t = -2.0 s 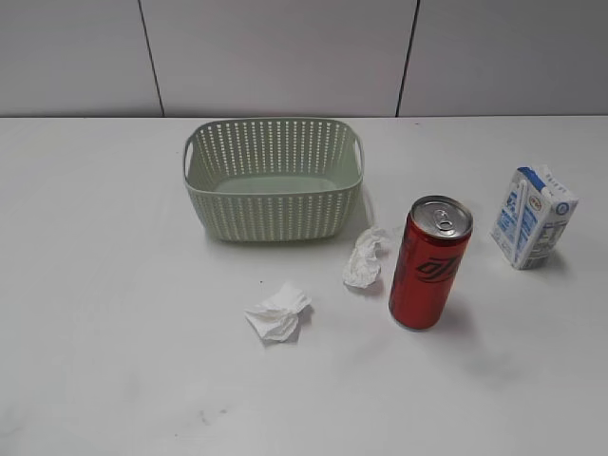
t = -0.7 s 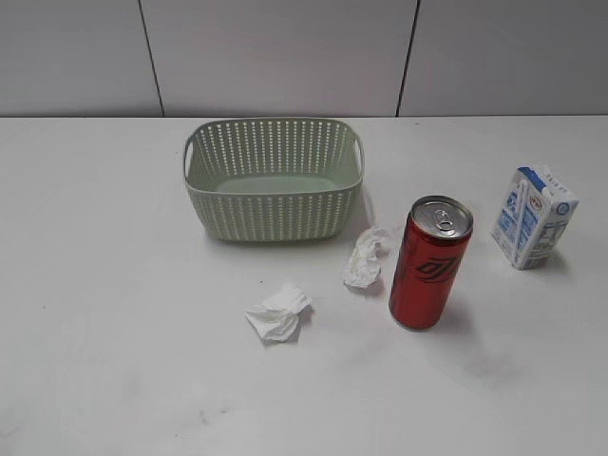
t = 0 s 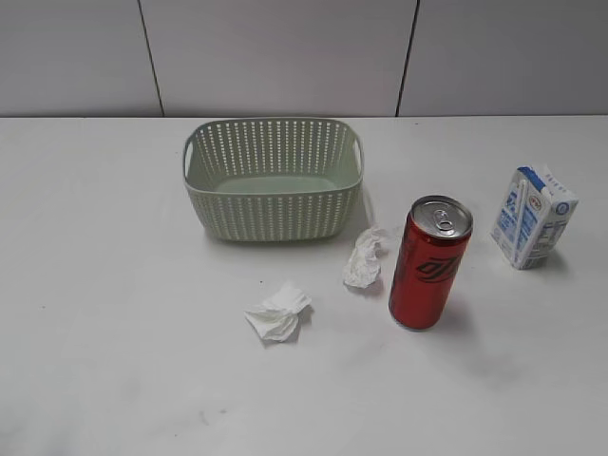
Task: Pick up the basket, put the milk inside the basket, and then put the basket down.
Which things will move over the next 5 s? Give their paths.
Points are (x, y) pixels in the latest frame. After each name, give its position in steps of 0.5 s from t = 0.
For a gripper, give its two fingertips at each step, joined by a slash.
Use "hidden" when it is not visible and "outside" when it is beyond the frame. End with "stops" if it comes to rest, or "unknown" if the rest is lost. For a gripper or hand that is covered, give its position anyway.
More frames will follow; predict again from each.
green plastic basket: (273, 180) (273, 180) (273, 180) (273, 180) (273, 180) (273, 180) (273, 180) (276, 166) (283, 141) (275, 106) (234, 167)
robot's left gripper: outside outside outside/(40, 92) (80, 87)/(131, 90) (144, 134)/(191, 136) (160, 164)/(204, 163) (173, 179)/(212, 178) (190, 187)/(207, 186) (210, 166)/(210, 166) (188, 129)/(188, 129) (136, 183)/(136, 183)

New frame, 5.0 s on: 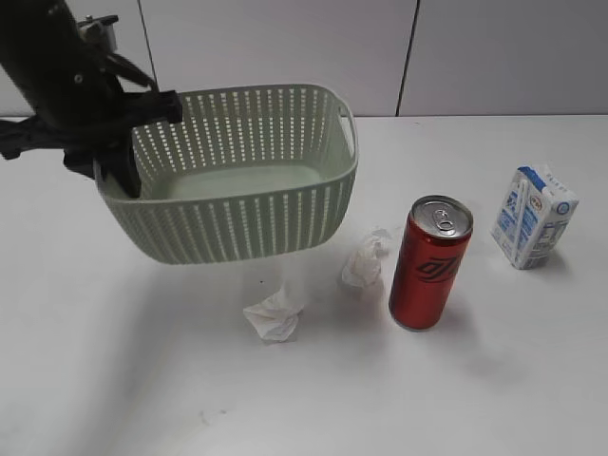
green plastic basket: (231, 173) (233, 260) (223, 298) (217, 307) (219, 308) (222, 303) (225, 296) (227, 292) (227, 288) (225, 284) (223, 280)
blue and white milk carton: (534, 218) (534, 218) (534, 218) (534, 218) (534, 218) (534, 218) (546, 195) (569, 155) (511, 158) (390, 195) (269, 233)
robot's left gripper: (132, 188)/(132, 188) (124, 275)/(124, 275) (119, 306)/(119, 306) (113, 310)/(113, 310) (117, 310)/(117, 310) (121, 305)/(121, 305) (125, 301)/(125, 301) (127, 299)/(127, 299) (128, 287)/(128, 287) (124, 284)/(124, 284) (127, 280)/(127, 280)
robot's right gripper: outside outside outside outside (568, 176)/outside (532, 205)/(582, 199) (530, 227)/(564, 222) (550, 194)/(579, 189) (582, 120)/outside (382, 126)/(414, 111) (267, 255)/(293, 231)

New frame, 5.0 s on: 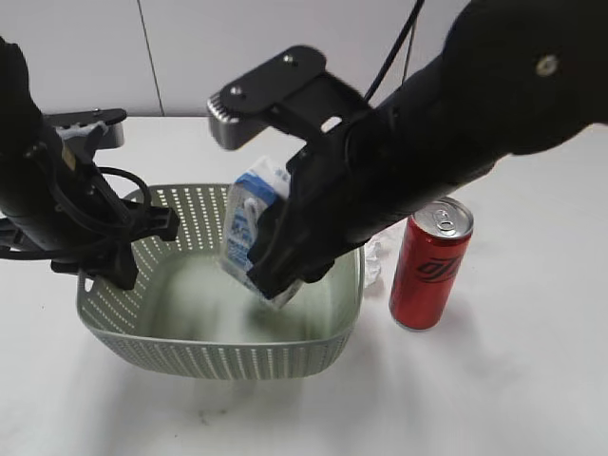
green plastic basket: (223, 280) (227, 279) (226, 290) (227, 289) (225, 281) (241, 240) (260, 193) (265, 190) stops
blue and white milk carton: (269, 233) (271, 257) (267, 280) (269, 278) (265, 269) (274, 229) (287, 183) (290, 184) stops
robot's left gripper: (127, 280)/(127, 280) (131, 280)/(131, 280) (129, 288)/(129, 288) (128, 290)/(128, 290) (129, 289)/(129, 289) (127, 209)/(127, 209) (179, 184)/(179, 184) (192, 198)/(192, 198) (193, 200)/(205, 199) (153, 152)/(209, 147) (75, 104)/(136, 100)
robot's right gripper: (267, 255)/(293, 231) (269, 282)/(292, 255) (259, 260)/(294, 219) (435, 136)/(485, 115) (600, 149)/outside outside outside outside outside stops

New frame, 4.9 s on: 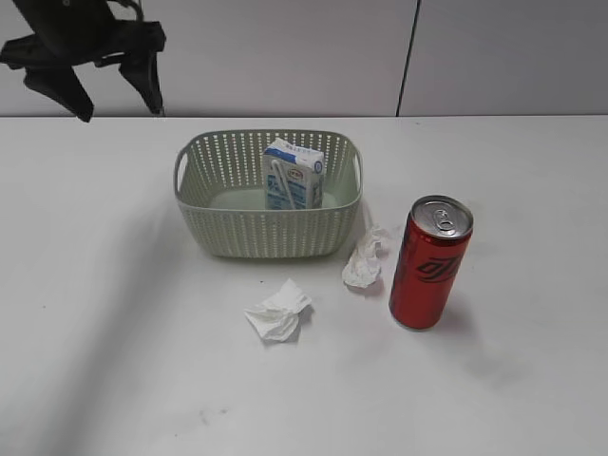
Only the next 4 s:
robot's left gripper: (92, 118)/(152, 114) outside/(41, 91) outside outside outside stops

